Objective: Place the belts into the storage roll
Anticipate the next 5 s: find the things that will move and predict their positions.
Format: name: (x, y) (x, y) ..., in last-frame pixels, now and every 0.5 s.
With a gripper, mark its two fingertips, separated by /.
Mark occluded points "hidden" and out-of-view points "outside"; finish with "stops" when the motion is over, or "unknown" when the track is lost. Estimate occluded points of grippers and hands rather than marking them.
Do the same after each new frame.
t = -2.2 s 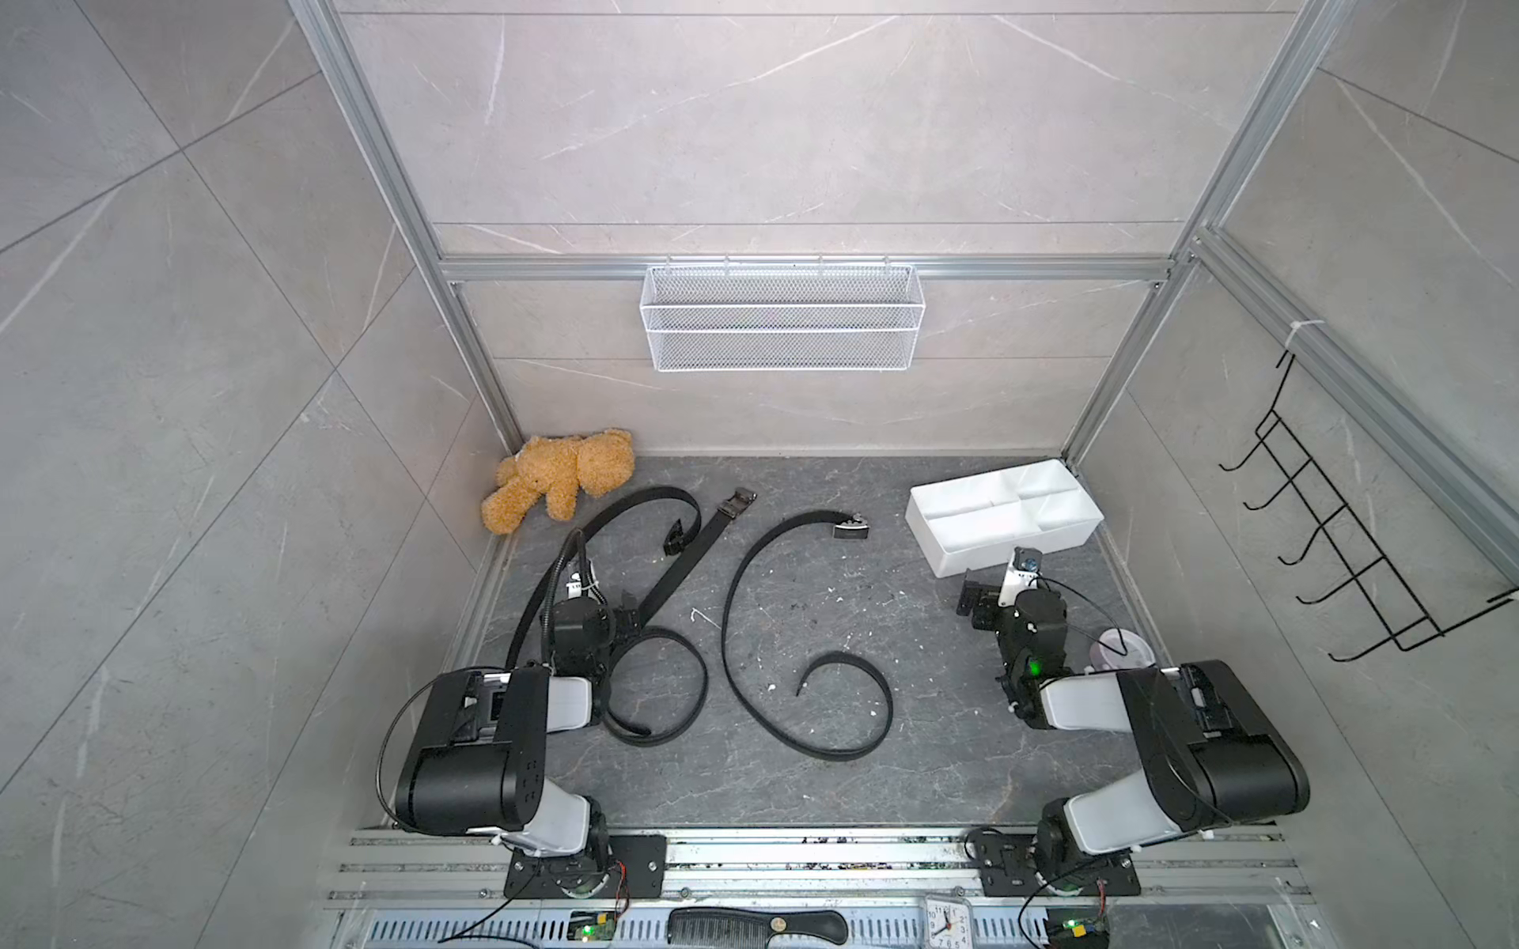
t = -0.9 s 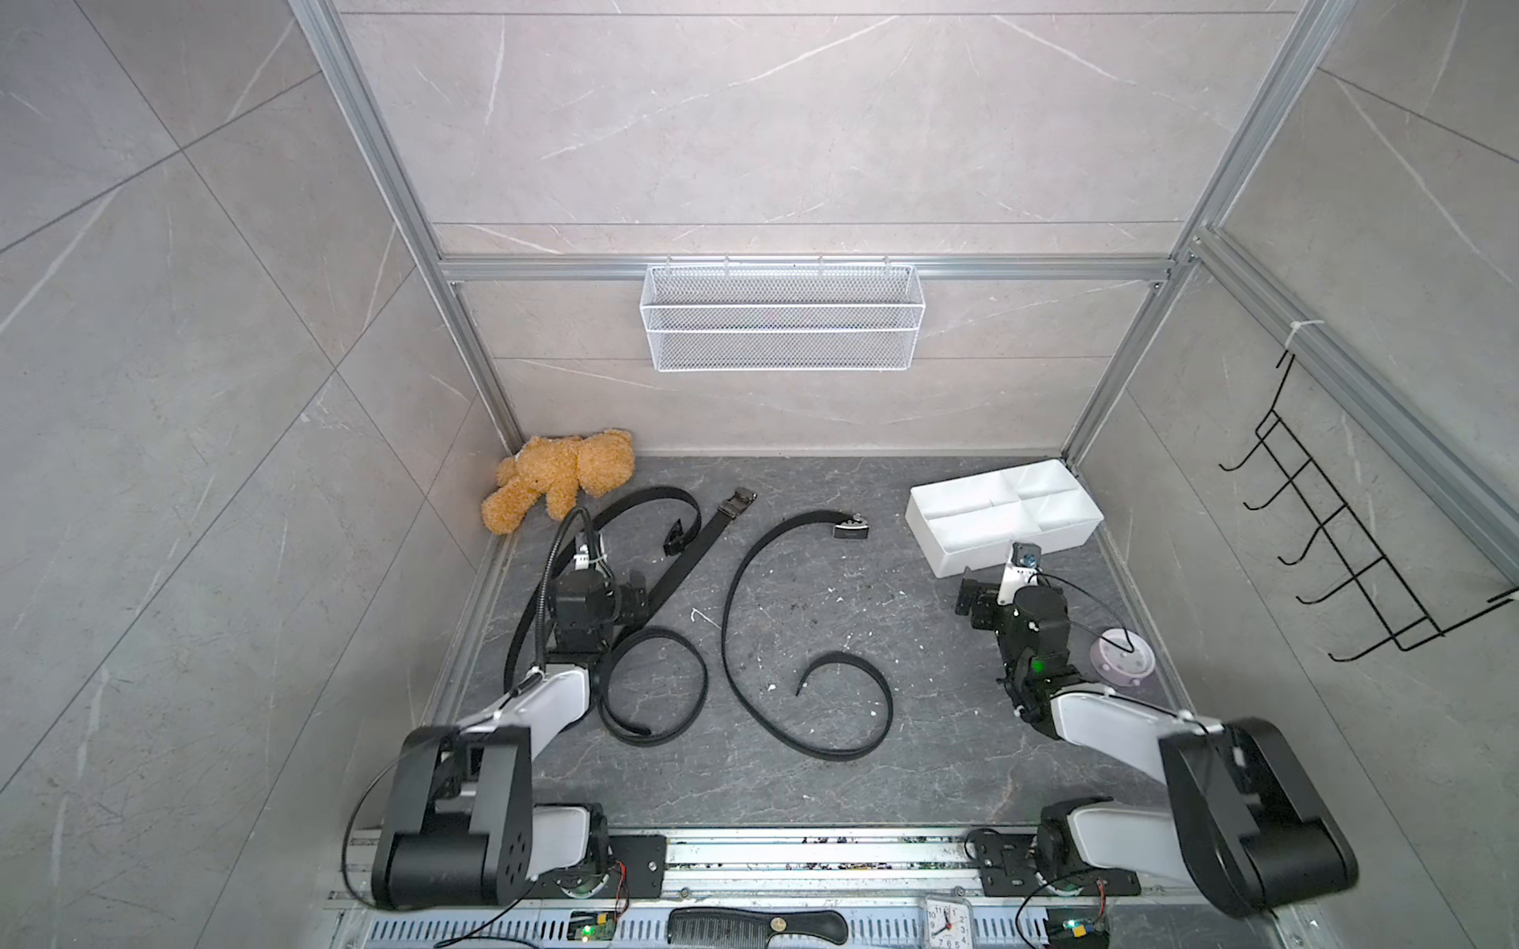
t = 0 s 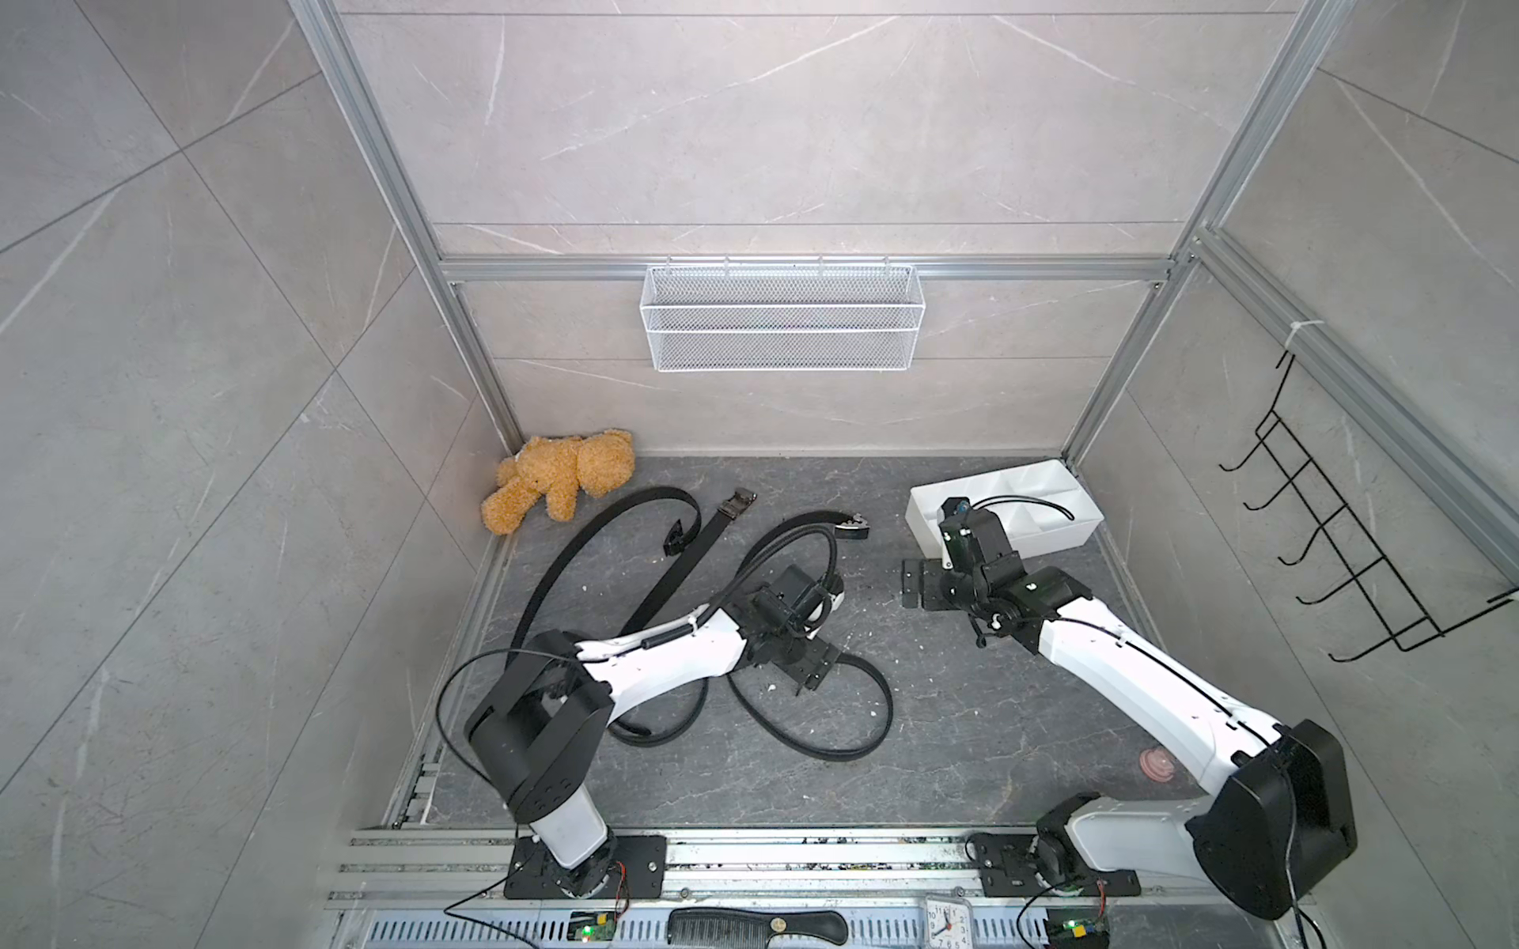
black belt with silver buckle: (795, 645) (795, 645) (795, 645) (784, 656) (777, 657) (769, 653) (794, 647) (821, 642) (848, 636) (855, 630) (861, 623)
robot's left gripper: (797, 640)/(832, 667) (814, 664)/(833, 679) (797, 684)/(798, 685) (767, 703)/(768, 703) (751, 704)/(752, 705) (745, 700)/(746, 701) (753, 654)/(754, 654) (748, 626)/(748, 627) (745, 627)/(746, 627) (747, 627)/(747, 627) (732, 619)/(733, 619)
robot's right gripper: (903, 575)/(963, 573) (856, 530)/(912, 528) (813, 510)/(863, 506) (795, 522)/(837, 499) (822, 526)/(857, 505) (851, 542)/(852, 541) (935, 666)/(936, 666) (989, 689)/(998, 692) (910, 616)/(958, 613) (851, 595)/(885, 582) (895, 592)/(896, 591)

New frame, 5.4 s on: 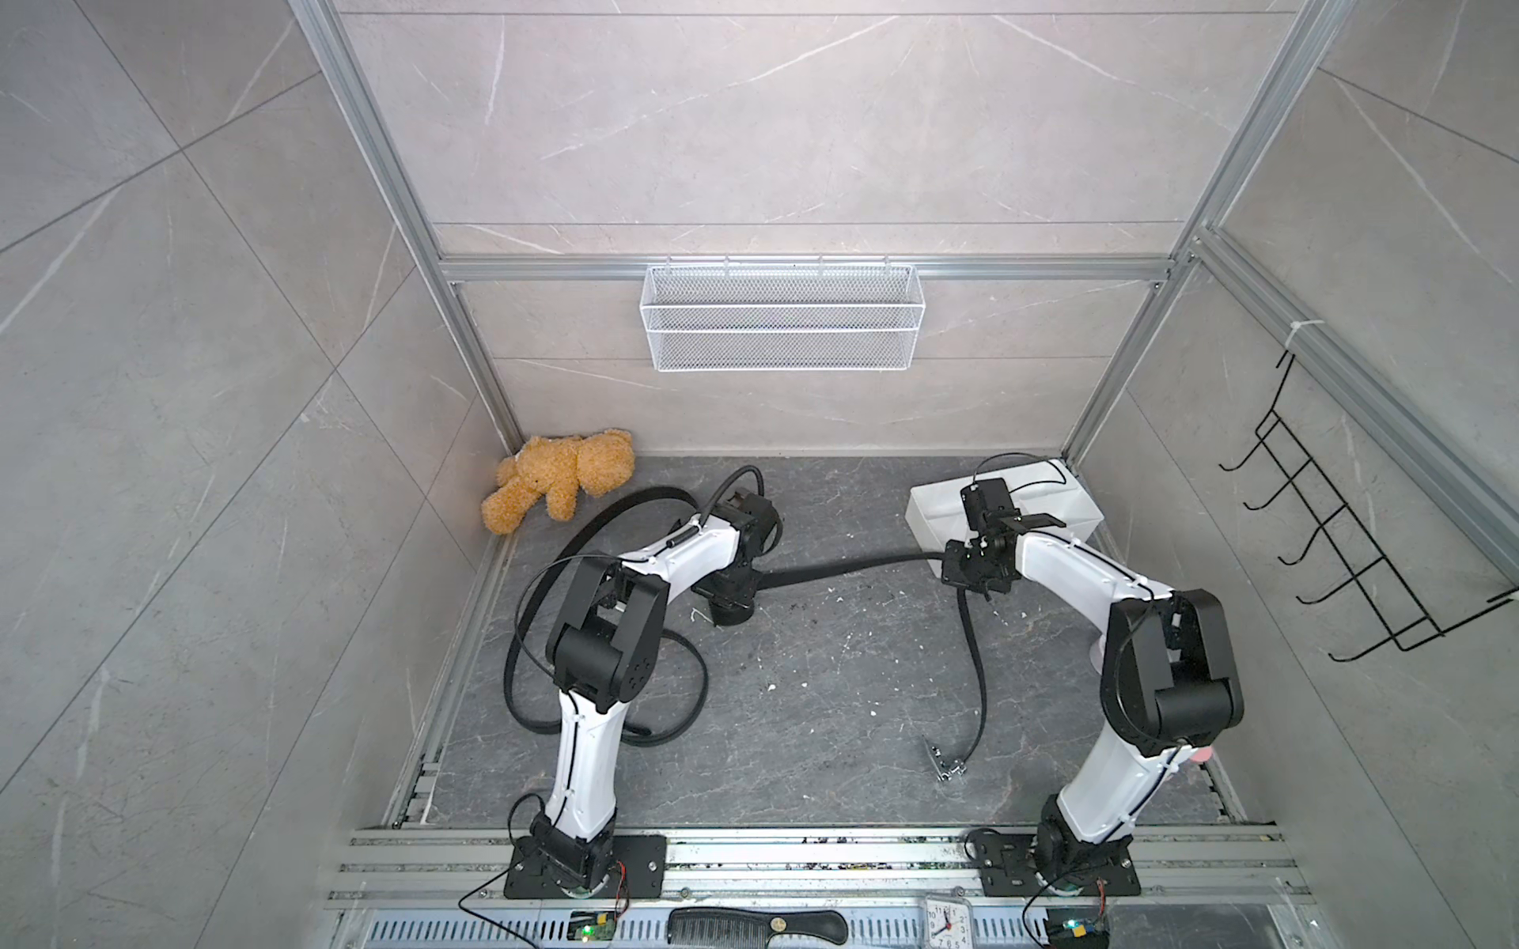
black belt with silver buckle: (866, 617) (850, 627) (834, 633) (831, 635) (831, 639) (827, 647) (821, 651) (826, 649) (824, 652) (814, 660) (802, 652)
robot's left gripper: (721, 600)/(721, 600) (723, 597)/(724, 597) (725, 599)/(726, 600) (728, 603)/(729, 603) (732, 606)/(732, 606) (778, 598)/(778, 598) (792, 593)/(793, 593) (791, 590)/(791, 590) (787, 578)/(788, 579) stops
robot's right gripper: (957, 579)/(959, 579) (935, 640)/(937, 641) (892, 600)/(894, 601) (882, 588)/(918, 600) (908, 683)/(942, 687) (850, 736)/(852, 737) (848, 680)/(879, 687) (865, 622)/(881, 624) (918, 671)/(920, 672) (855, 692)/(857, 693) (805, 654)/(835, 672)

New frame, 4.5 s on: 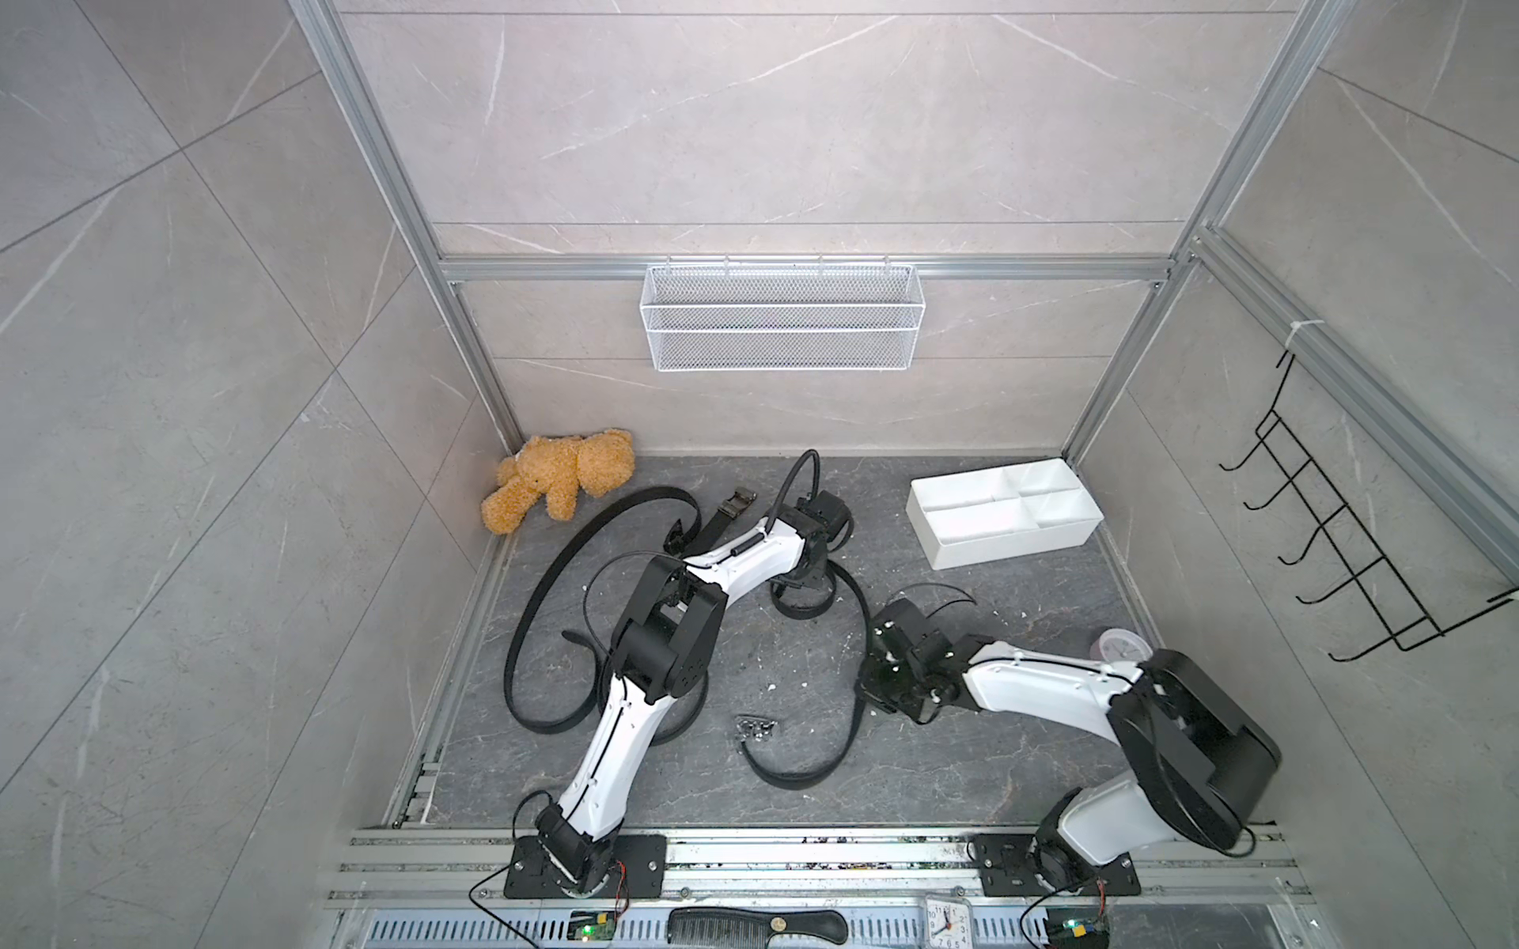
black belt with silver buckle: (814, 660) (802, 652) (802, 648) (802, 648) (805, 651) (816, 655) (816, 657) (824, 664) (851, 657) (878, 649) (882, 652)
robot's left gripper: (788, 576)/(789, 576) (789, 577)/(790, 577) (790, 577)/(790, 577) (790, 577)/(791, 577) (783, 582)/(811, 585) (772, 576)/(824, 583) (813, 694)/(854, 723) (801, 718)/(801, 718) (786, 635)/(787, 636) (810, 632)/(810, 633) (841, 616)/(841, 625)
robot's right gripper: (855, 692)/(857, 693) (805, 654)/(835, 672) (835, 586)/(869, 595) (832, 583)/(858, 588) (844, 587)/(848, 588) (866, 602)/(871, 603) (872, 603)/(876, 604) (889, 616)/(894, 617) (912, 649)/(917, 650) (937, 663)/(942, 664) (965, 680)/(970, 682)

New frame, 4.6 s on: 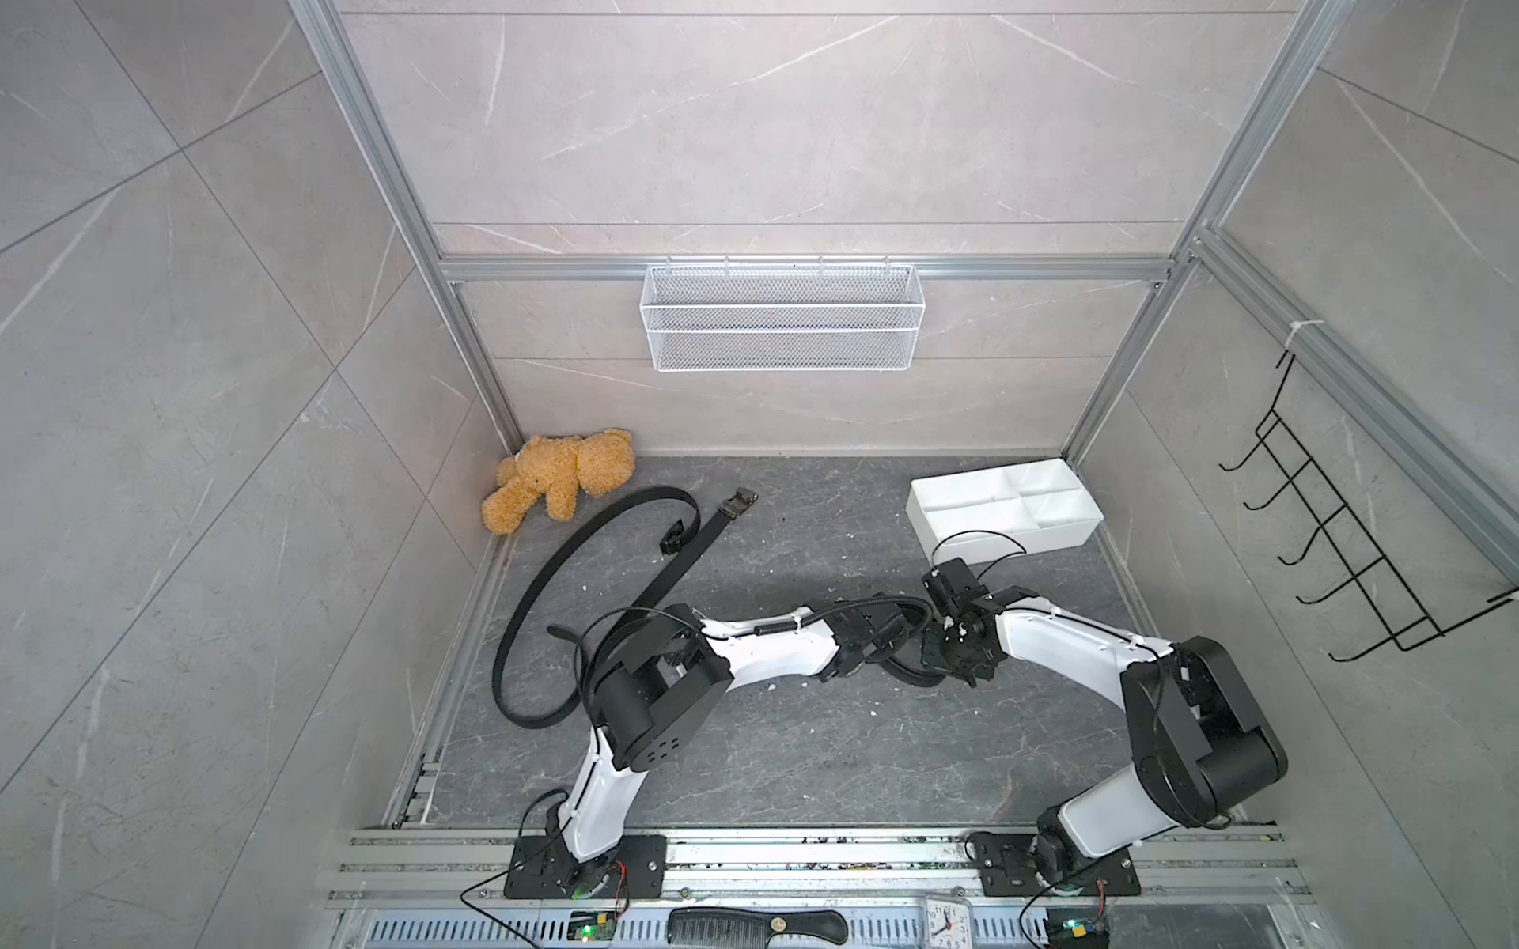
black belt with silver buckle: (883, 648) (881, 653) (876, 661) (866, 664) (852, 663) (839, 661) (831, 660) (819, 665) (807, 669) stops
robot's left gripper: (816, 629)/(816, 630) (827, 603)/(829, 624) (765, 585)/(814, 620) (786, 643)/(824, 644) (802, 619)/(803, 619) (796, 615)/(797, 615) (802, 598)/(803, 599) (834, 587)/(835, 588) (771, 571)/(817, 586) (758, 614)/(801, 628) (808, 657)/(844, 677)
robot's right gripper: (942, 666)/(947, 667) (963, 682)/(968, 684) (935, 692)/(940, 693) (924, 698)/(929, 699) (890, 719)/(920, 720) (895, 679)/(930, 682) (868, 687)/(879, 684) (836, 694)/(845, 691) (835, 699)/(845, 697) (833, 692)/(869, 687) (871, 628)/(907, 631)

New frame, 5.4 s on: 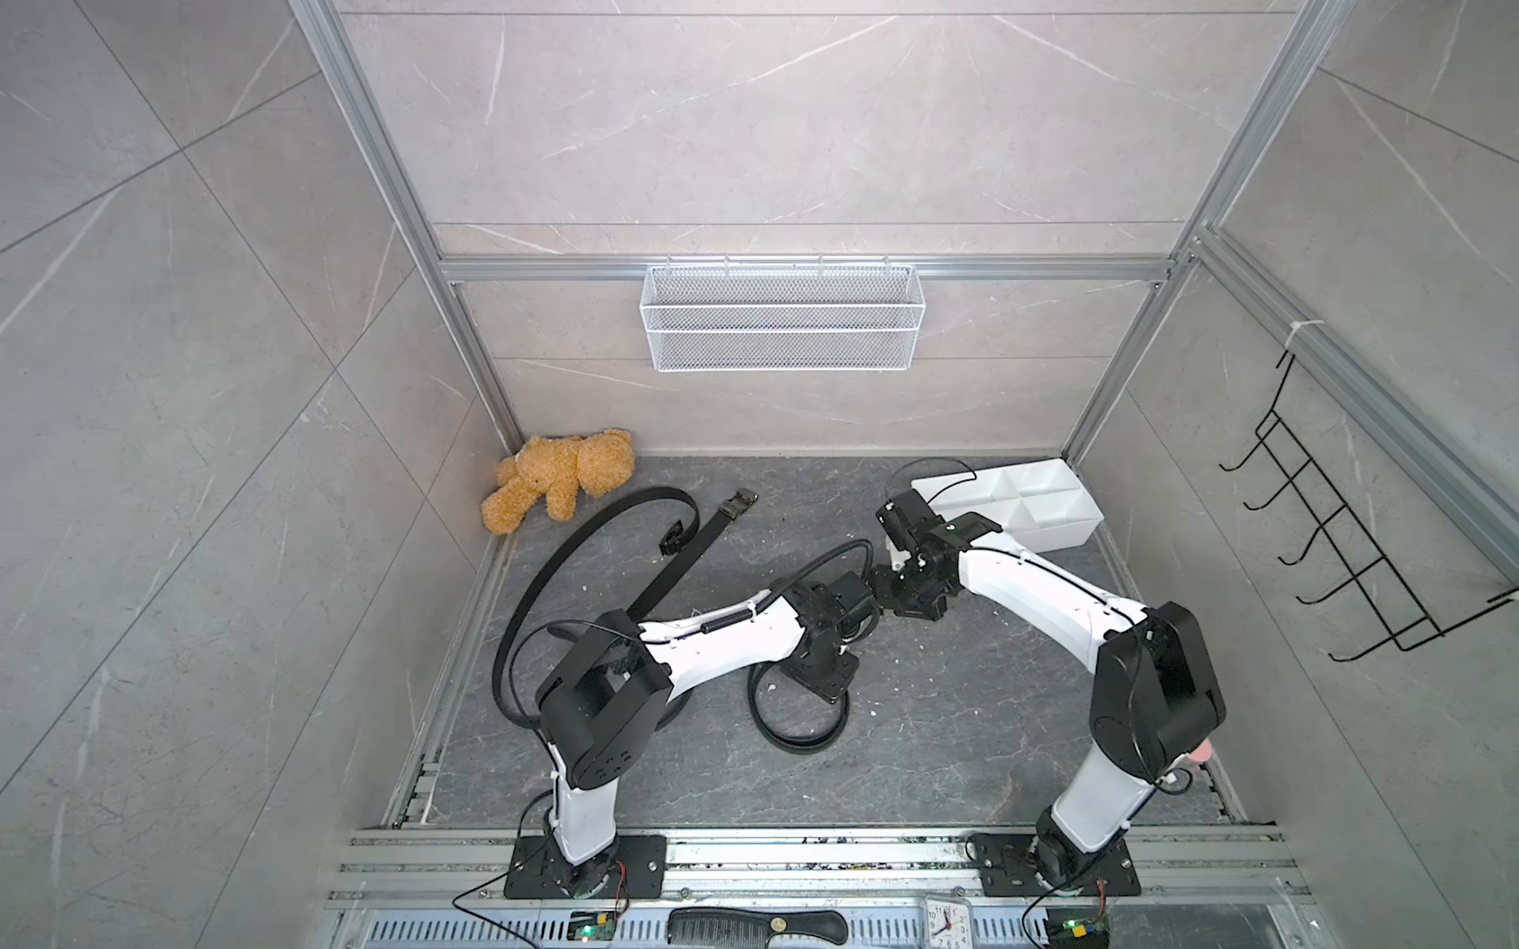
black belt with silver buckle: (807, 669) (812, 669) (812, 669) (812, 669) (812, 669) (811, 669) (806, 667) (790, 650) (776, 649) (776, 648) (795, 642)
robot's left gripper: (816, 679)/(841, 695) (819, 697)/(844, 717) (813, 703)/(836, 721) (815, 708)/(838, 725) (818, 721)/(823, 724) (818, 721)/(819, 722) (806, 713)/(808, 714) (785, 688)/(786, 688) stops
robot's right gripper: (868, 608)/(905, 611) (880, 599)/(919, 608) (884, 608)/(923, 619) (884, 609)/(923, 620) (871, 604)/(909, 613) (813, 585)/(847, 597) (823, 604)/(824, 605) (928, 665)/(928, 665) (878, 595)/(910, 601) (835, 607)/(862, 593) (850, 606)/(851, 606)

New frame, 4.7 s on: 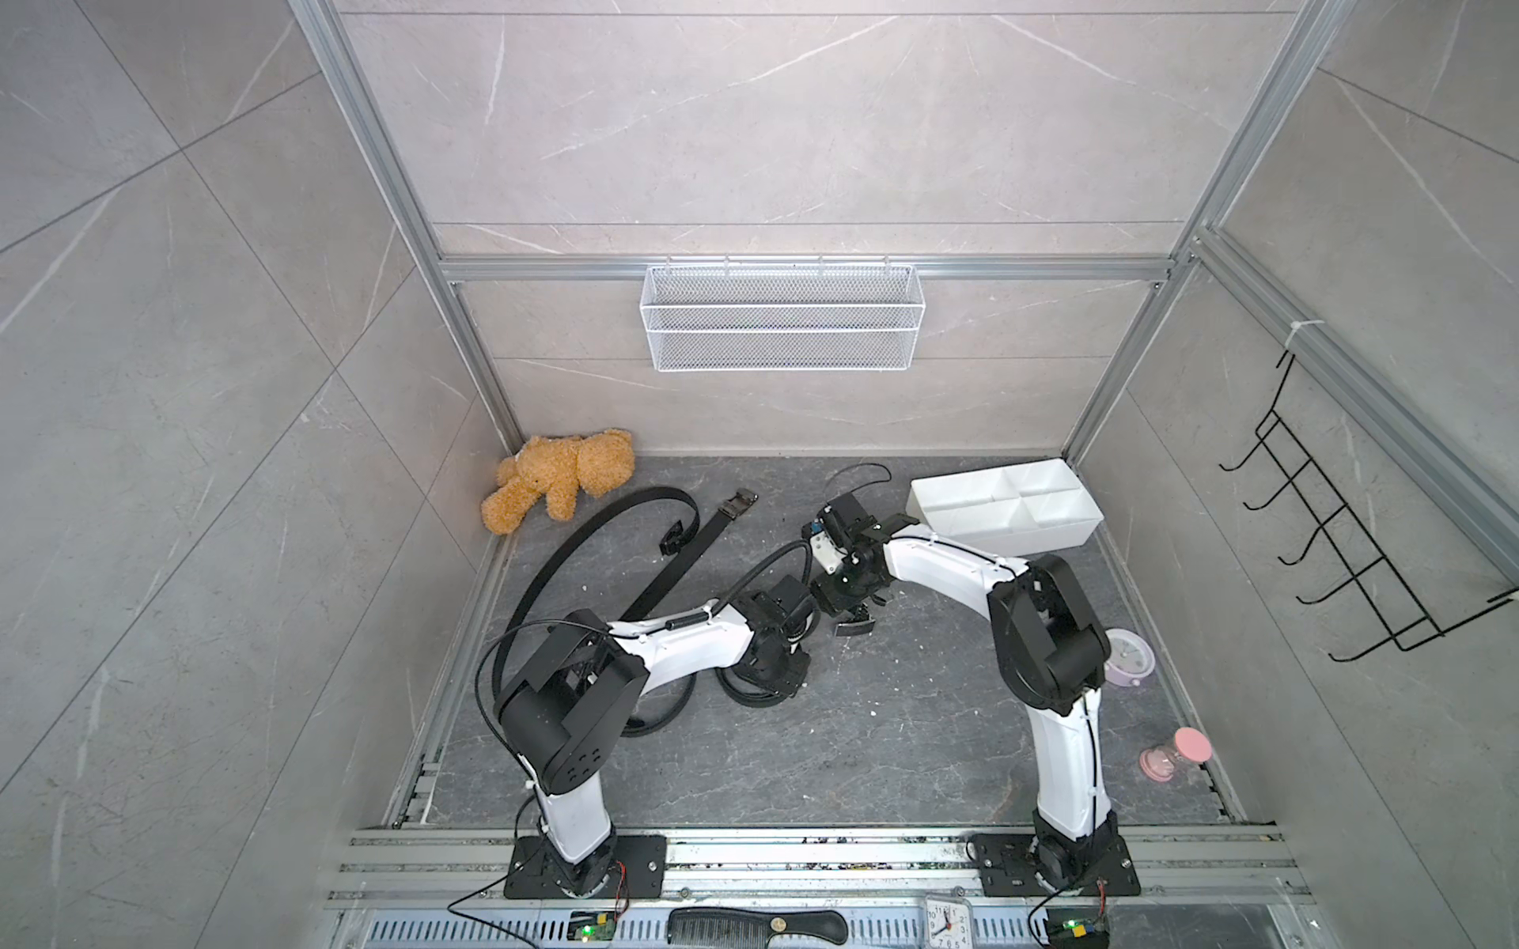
black belt with silver buckle: (776, 648) (808, 638) (844, 621) (846, 621) (842, 623) (840, 624) (840, 624) (840, 614) stops
robot's left gripper: (782, 682)/(784, 682) (779, 667)/(781, 667) (809, 606)/(810, 607) (808, 616)/(815, 620) (800, 611)/(830, 627) (816, 591)/(863, 615) (838, 619)/(870, 636) (820, 605)/(831, 609) (825, 591)/(837, 595) (840, 601)/(845, 603) (844, 595)/(852, 598)
robot's right gripper: (820, 605)/(841, 593) (910, 640)/(911, 639) (939, 708)/(941, 708) (918, 691)/(920, 691) (908, 685)/(911, 686) (906, 684)/(908, 685) (906, 684)/(908, 684) (912, 701)/(913, 702) (851, 709)/(861, 712) (874, 661)/(900, 669) (865, 664)/(867, 664)

